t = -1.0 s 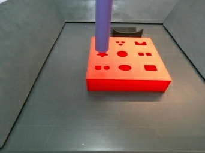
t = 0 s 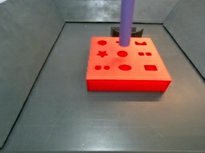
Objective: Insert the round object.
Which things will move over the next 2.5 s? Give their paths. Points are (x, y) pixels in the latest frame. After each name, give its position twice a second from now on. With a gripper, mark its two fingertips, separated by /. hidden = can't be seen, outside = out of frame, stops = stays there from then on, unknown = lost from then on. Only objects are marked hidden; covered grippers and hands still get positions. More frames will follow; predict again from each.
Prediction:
purple cylinder: (126, 22) (130, 25) (124, 28) (126, 32) (121, 36) (120, 38)
red block with shaped holes: (126, 65) (126, 65) (126, 65) (127, 66) (122, 65) (121, 65)
gripper: outside (139, 1)/(124, 2) (133, 7)/(119, 7) (136, 14)/(122, 14) (129, 22)/(116, 21) (128, 28)/(115, 27)

